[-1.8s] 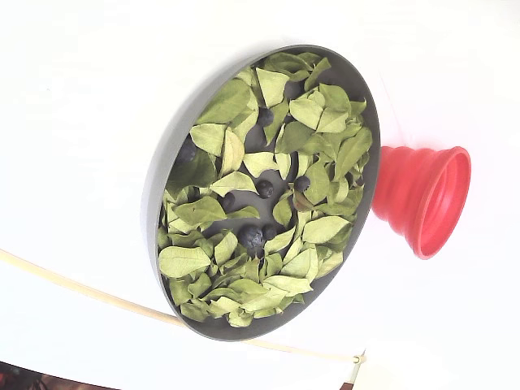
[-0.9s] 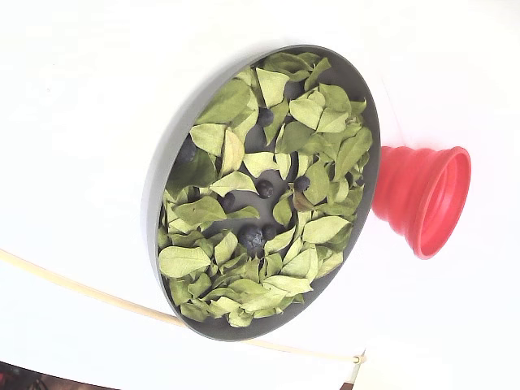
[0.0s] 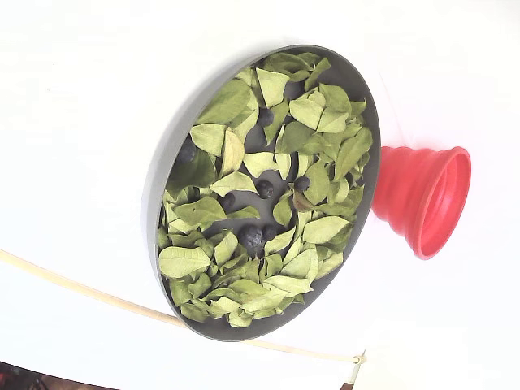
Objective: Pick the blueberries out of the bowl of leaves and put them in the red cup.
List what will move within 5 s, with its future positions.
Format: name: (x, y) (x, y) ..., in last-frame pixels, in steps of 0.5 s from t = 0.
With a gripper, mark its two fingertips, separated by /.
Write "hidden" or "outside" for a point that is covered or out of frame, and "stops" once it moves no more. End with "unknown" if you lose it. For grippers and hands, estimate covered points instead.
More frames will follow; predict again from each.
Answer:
gripper: outside outside outside outside (400, 372)/(400, 368) (371, 357)/(370, 352) (354, 336)/(352, 330) (343, 319)/(341, 313) (315, 304)/(311, 297) (295, 295)/(290, 288) (287, 281)/(281, 273)

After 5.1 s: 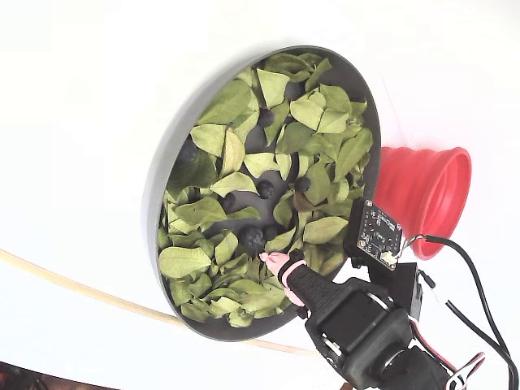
gripper: (284, 277)/(278, 269) (278, 262)/(271, 252) (267, 254)/(260, 244) (260, 245)/(253, 234) (254, 245)/(246, 233) (252, 242)/(246, 234) (251, 246)/(246, 239) (270, 241)/(265, 235) (290, 247)/(285, 241) (327, 250)/(322, 244) (367, 258)/(363, 252)

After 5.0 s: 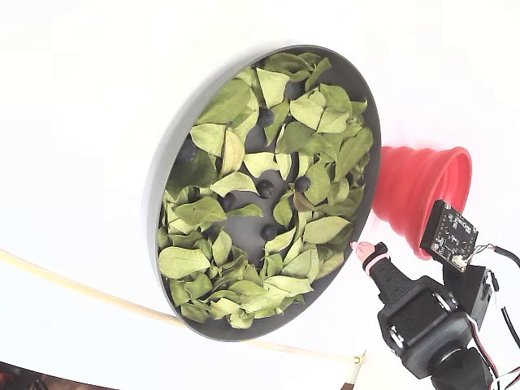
gripper: (367, 258)/(363, 252) (399, 255)/(396, 250) (434, 246)/(431, 240) (444, 243)/(442, 237) (454, 237)/(452, 231) (458, 233)/(457, 224) (458, 231)/(455, 215) (457, 225)/(454, 210) (435, 222)/(433, 206) (416, 218)/(413, 202) (395, 213)/(391, 198)

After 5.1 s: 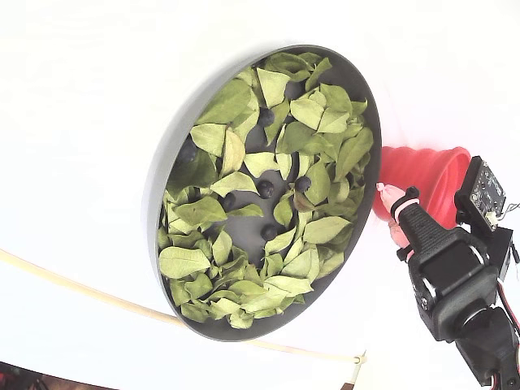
gripper: (390, 213)/(386, 198) (364, 220)/(358, 205) (331, 228)/(324, 214) (321, 222)/(314, 209) (324, 209)/(318, 196) (321, 198)/(316, 185) (314, 193)/(309, 179) (310, 194)/(305, 181) (305, 195)/(300, 183) (307, 194)/(303, 183) (301, 197)/(297, 188)

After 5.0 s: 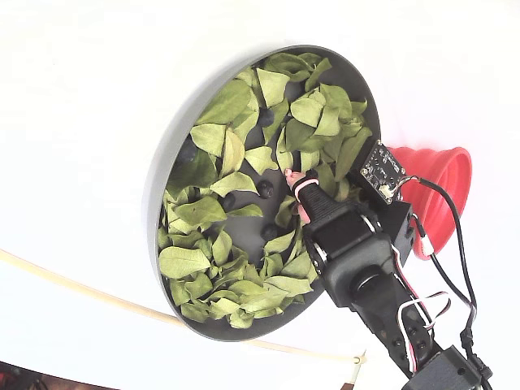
gripper: (301, 197)/(297, 188) (300, 198)/(298, 194) (306, 198)/(304, 194) (319, 194)/(317, 190) (319, 194)/(313, 184) (317, 196)/(312, 186) (314, 194)/(310, 184) (312, 192)/(308, 182) (305, 194)/(301, 184) (304, 193)/(302, 188) (304, 197)/(302, 192)

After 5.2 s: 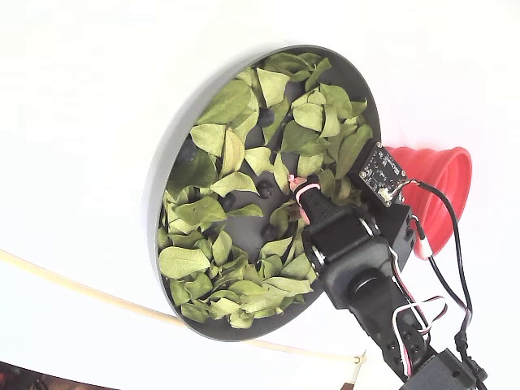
gripper: (305, 198)/(303, 193) (321, 198)/(320, 194) (332, 204)/(330, 199) (360, 214)/(358, 210) (387, 228)/(386, 223) (402, 242)/(401, 238) (431, 244)/(430, 240) (463, 244)/(462, 240) (457, 244)/(456, 240) (457, 238)/(456, 228) (453, 232)/(451, 223)

